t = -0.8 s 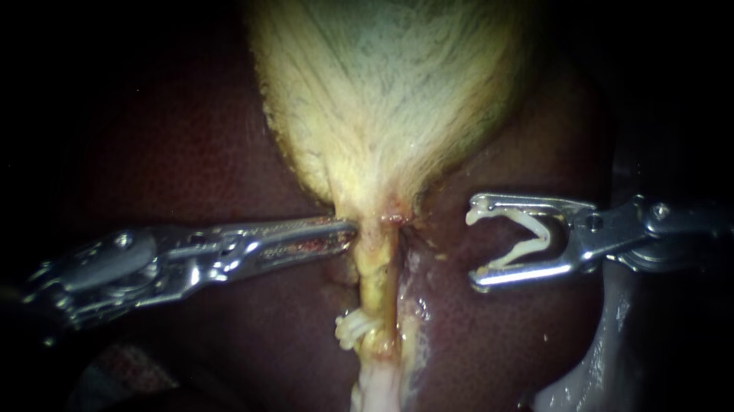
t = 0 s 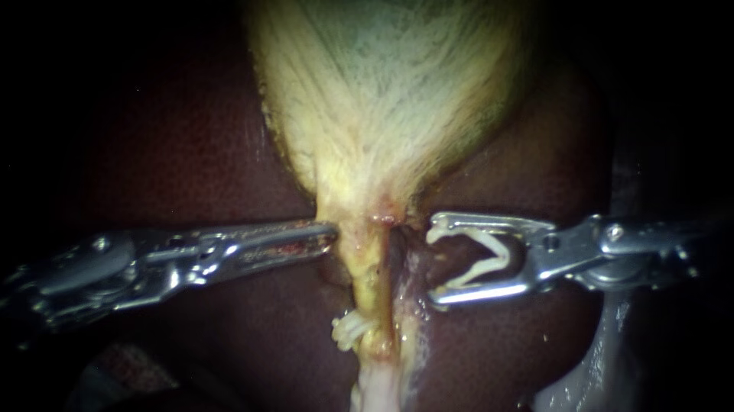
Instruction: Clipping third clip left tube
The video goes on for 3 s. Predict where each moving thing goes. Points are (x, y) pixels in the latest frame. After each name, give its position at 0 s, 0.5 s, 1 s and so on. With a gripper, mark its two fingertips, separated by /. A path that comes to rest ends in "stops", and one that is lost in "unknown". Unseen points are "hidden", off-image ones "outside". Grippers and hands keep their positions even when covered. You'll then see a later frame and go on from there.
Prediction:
white surgical clip: (471, 260) (427, 280) (383, 300) (360, 333) (349, 325) (347, 299) (346, 293)
yellow cystic duct tube: (364, 278) (353, 283) (342, 288) (344, 293) (347, 292) stops
left gripper: (337, 229)/(334, 240) (323, 240)/(320, 251) (309, 252)/(306, 262) (322, 248)/(319, 258) (329, 247)/(326, 257) stops
right gripper: (431, 219)/(430, 300) (389, 243)/(389, 316) (347, 267)/(347, 333) (326, 304)/(327, 368) (315, 298)/(315, 359) (313, 281)/(310, 324) (312, 288)/(310, 304)

